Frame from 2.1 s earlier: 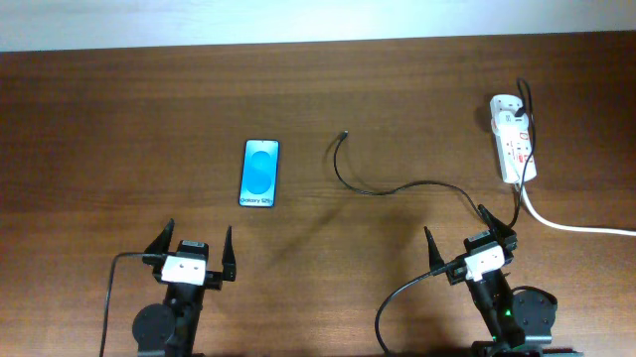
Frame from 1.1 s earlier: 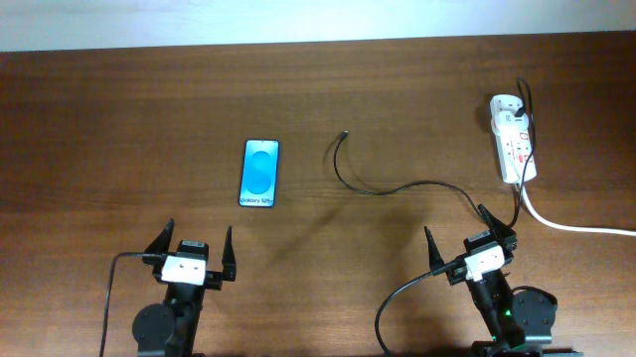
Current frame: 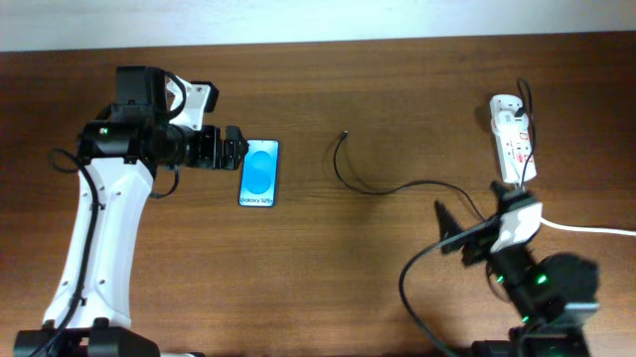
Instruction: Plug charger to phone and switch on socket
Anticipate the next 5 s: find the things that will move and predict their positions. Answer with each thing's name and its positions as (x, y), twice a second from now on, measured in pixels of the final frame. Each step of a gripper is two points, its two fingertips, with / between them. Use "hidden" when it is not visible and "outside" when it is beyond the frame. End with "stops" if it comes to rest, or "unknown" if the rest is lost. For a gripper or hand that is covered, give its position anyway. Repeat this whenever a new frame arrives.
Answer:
phone with blue screen: (259, 173) (259, 173) (259, 173) (259, 173) (261, 173) (263, 173) (265, 174) (265, 161) (262, 140) (248, 129) (244, 128)
robot's left gripper: (202, 145)/(247, 148) (227, 149)/(271, 151) (242, 165)/(284, 163) (243, 167)/(284, 164) (241, 173)/(282, 172) (248, 171)/(287, 173) (252, 170)/(284, 170) (251, 172)/(283, 172) (248, 134)/(282, 132) (229, 125)/(257, 104) (231, 129)/(259, 106)
robot's right gripper: (438, 201)/(491, 183) (428, 154)/(472, 149) (426, 158)/(470, 154) (426, 159)/(470, 155) (427, 159)/(471, 155) (427, 159)/(471, 155) (427, 159)/(471, 155) (427, 159)/(471, 155) (428, 151)/(472, 153) (352, 117)/(366, 127) (328, 145)/(332, 148)

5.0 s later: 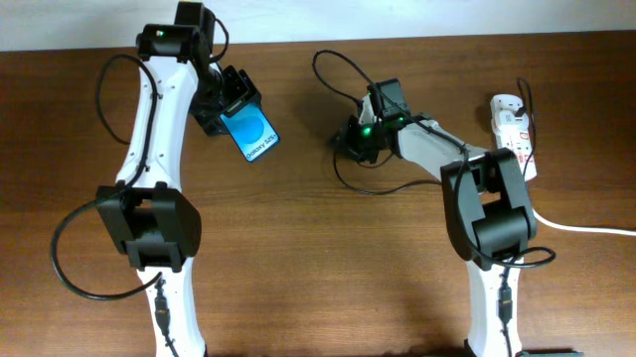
phone with blue screen: (244, 127) (240, 135) (247, 128) (260, 123) (286, 125) (291, 133) stops
black charger cable: (447, 184) (457, 186) (453, 189) (446, 191) (434, 193) stops
robot's left gripper: (231, 128)/(259, 106) (225, 130)/(257, 116) (225, 130)/(257, 116) (242, 109)/(267, 89) (278, 122)/(305, 102) (280, 129)/(309, 111) (280, 130)/(310, 111) (279, 130)/(309, 111) stops
robot's right gripper: (328, 143)/(334, 148) (356, 171)/(356, 171) (354, 187)/(362, 186) (345, 172)/(345, 171) (312, 193)/(312, 193) (312, 186)/(312, 186) (311, 190)/(311, 190) (307, 190)/(308, 190) stops

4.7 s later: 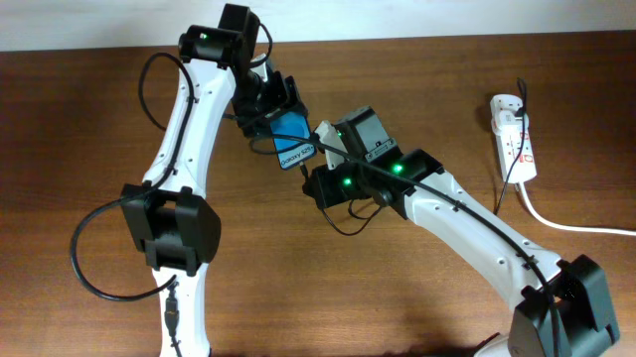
phone with blue screen: (290, 136) (291, 136) (291, 136) (292, 136) (289, 136) (286, 137) (292, 142) (304, 146) stops
robot's left gripper: (276, 130)/(306, 112) (276, 132)/(306, 114) (279, 133)/(310, 115) (278, 132)/(309, 115) (275, 131)/(305, 114) (279, 135)/(310, 118) (271, 129)/(306, 120) (292, 145)/(323, 141) (291, 145)/(322, 142) (273, 128)/(314, 124) (194, 64)/(246, 48)
robot's right gripper: (306, 190)/(306, 190) (305, 191)/(306, 191) (307, 193)/(307, 193) (304, 188)/(304, 188) (301, 186)/(301, 186) (296, 185)/(312, 180) (395, 138)/(416, 141) (405, 147)/(428, 151) (407, 146)/(431, 150) (410, 144)/(433, 148) (596, 125)/(618, 146)

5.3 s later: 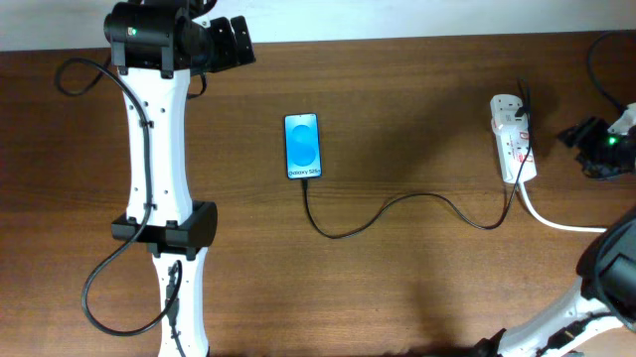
robot's right gripper: (560, 134)/(577, 154) (527, 132)/(549, 147) (525, 132)/(546, 148) (522, 133)/(544, 149) (560, 122)/(582, 141) (531, 69)/(595, 63) (475, 83)/(539, 69) (467, 129)/(537, 104) (434, 217)/(488, 200) (428, 225)/(478, 209) (427, 225)/(477, 209)

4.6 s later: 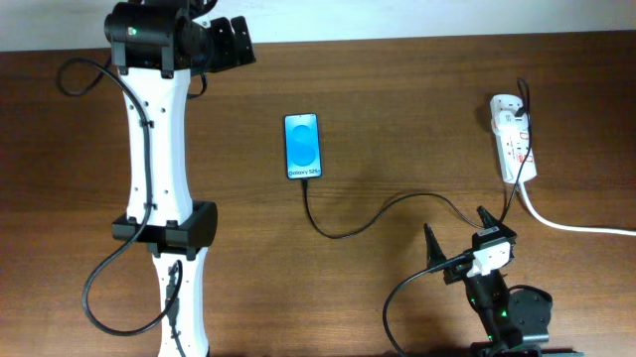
robot's left gripper: (194, 64)/(246, 49) (200, 65)/(252, 50) (139, 256)/(194, 239) (118, 237)/(176, 216) (161, 227)/(214, 223) stops

